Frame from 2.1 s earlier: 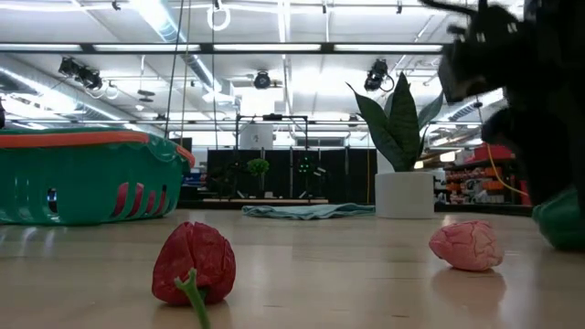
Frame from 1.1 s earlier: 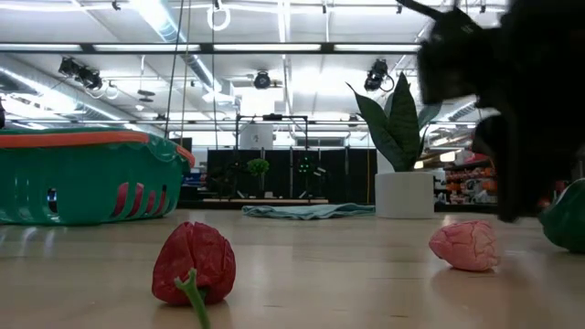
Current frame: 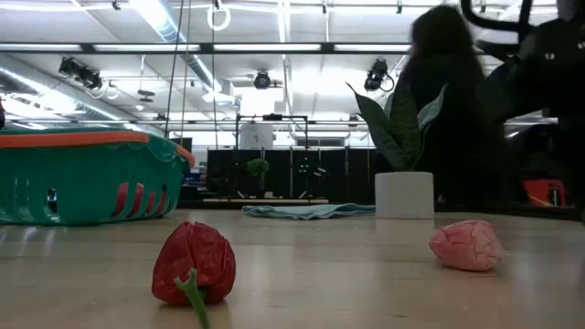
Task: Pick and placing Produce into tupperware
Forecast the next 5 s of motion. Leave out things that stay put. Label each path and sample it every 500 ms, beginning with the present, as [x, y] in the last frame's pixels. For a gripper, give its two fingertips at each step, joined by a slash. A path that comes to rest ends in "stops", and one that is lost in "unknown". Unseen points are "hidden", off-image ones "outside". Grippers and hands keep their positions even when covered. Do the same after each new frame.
green bell pepper: hidden hidden hidden [305, 72] [167, 90] hidden hidden hidden hidden hidden hidden
robot's left gripper: outside outside outside outside outside outside outside outside [216, 28]/[216, 27] [220, 82]/[218, 79] [221, 90]/[216, 81]
robot's right gripper: outside outside [559, 211]/[534, 217] [277, 37]/[290, 58] [135, 59]/[154, 79] [95, 88]/[122, 100] [156, 117]/[181, 128] [410, 56]/[419, 64] outside outside outside

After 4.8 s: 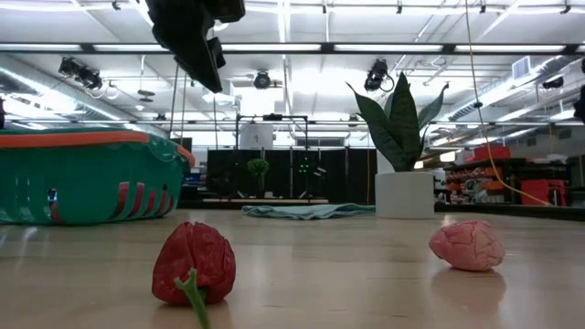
small round pink fruit: hidden [300, 211] [231, 213] [231, 213] [206, 212] [199, 212] [199, 212] [199, 212] [200, 212] [202, 194] hidden
robot's left gripper: [218, 89]/[215, 83] [214, 88]/[208, 77] [229, 150]/[227, 147] [243, 204]/[245, 205] [222, 217]/[222, 219] [217, 212]/[215, 215] [197, 200]/[186, 204] [208, 204]/[196, 210] [204, 208]/[196, 213] [197, 210]/[195, 212] [183, 104]/[182, 105]
robot's right gripper: outside outside [545, 211]/[566, 212] [525, 203]/[545, 207] [523, 202]/[544, 207] [519, 199]/[540, 208] [512, 195]/[533, 204] stops

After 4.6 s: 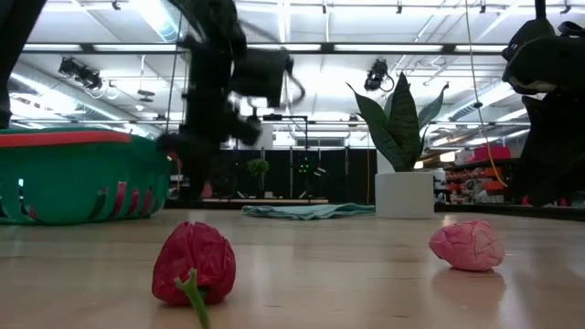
wrinkled pink produce: [467, 245] [467, 245] [467, 245] [467, 245] [453, 244] [431, 240] [385, 225] hidden hidden hidden hidden
robot's left gripper: [199, 194]/[198, 195] [163, 96]/[162, 97] [70, 141]/[52, 152] [132, 104]/[123, 106] [190, 90]/[186, 86] [182, 85]/[177, 78] [176, 81]/[171, 73] [167, 62]/[165, 62] outside outside [178, 28]/[175, 19]
robot's right gripper: [512, 195]/[531, 203] [511, 194]/[531, 203] [506, 191]/[526, 202] [408, 122]/[417, 160] [519, 230]/[475, 229] [475, 281]/[427, 259] [407, 267]/[398, 261] [240, 52]/[242, 54] [104, 77]/[112, 80] [119, 56]/[138, 65] outside

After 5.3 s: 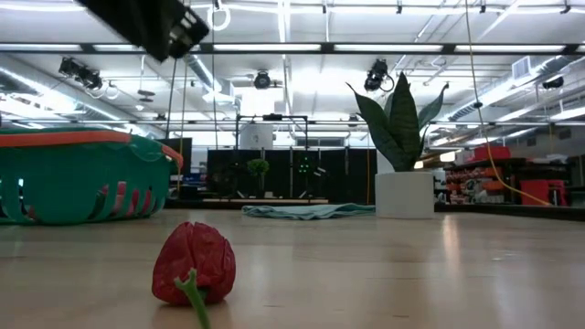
wrinkled dark red produce with green stem: [194, 266] [194, 266] [194, 266] [194, 266] [194, 266] [194, 266] [194, 266] [197, 167] hidden hidden hidden
robot's left gripper: [165, 54]/[145, 40] [203, 143]/[158, 110] [220, 159]/[126, 119] [229, 174]/[142, 131] [247, 181]/[184, 136] [250, 250]/[192, 233] [230, 266]/[171, 252] [211, 232]/[206, 230] [142, 79]/[141, 79] [71, 123]/[68, 124] [84, 145]/[74, 145]
robot's right gripper: outside [404, 17]/[411, 24] [396, 18]/[405, 26] [386, 10]/[400, 20] [387, 31]/[403, 41] [398, 55]/[414, 63] [397, 54]/[413, 63] [397, 54]/[413, 63] [397, 54]/[413, 63] [396, 53]/[412, 62] outside/[482, 26]

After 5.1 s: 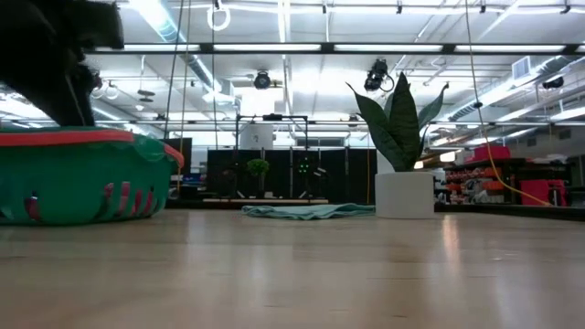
bright red fruit with green top: hidden hidden hidden hidden [420, 151] [269, 111] [163, 84] [101, 106] hidden hidden hidden
robot's left gripper: [94, 141]/[83, 137] [171, 32]/outside [174, 32]/[160, 0] [174, 32]/[160, 2] [175, 30]/[160, 4] outside outside outside outside [134, 6]/[135, 3] outside
robot's right gripper: outside outside outside outside [495, 134]/[495, 135] [231, 70]/[232, 70] [177, 29]/[177, 29] [106, 84]/[115, 87] [292, 36]/[297, 45] outside outside

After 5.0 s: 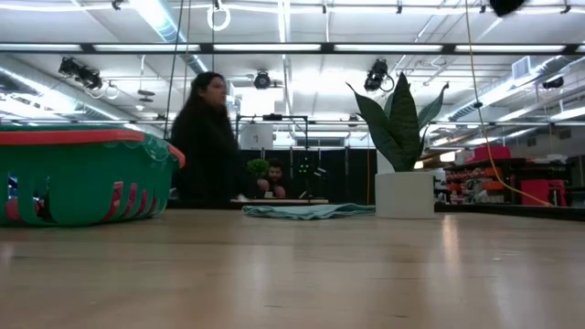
robot's left gripper: outside outside [157, 11]/[157, 8] [162, 60]/[162, 58] [145, 23]/[144, 22] [152, 61]/[152, 60] [151, 88]/[151, 87] [143, 96]/[143, 95] [127, 100]/[125, 98] [132, 80]/[130, 79] [121, 44]/[117, 42]
robot's right gripper: outside [419, 20]/[409, 36] [456, 5]/[444, 23] [458, 16]/[446, 32] [455, 37]/[446, 51] [463, 42]/[452, 58] [463, 46]/[452, 61] [462, 69]/[453, 85] [462, 69]/[453, 85] [462, 70]/[453, 85] [461, 61]/[451, 77]

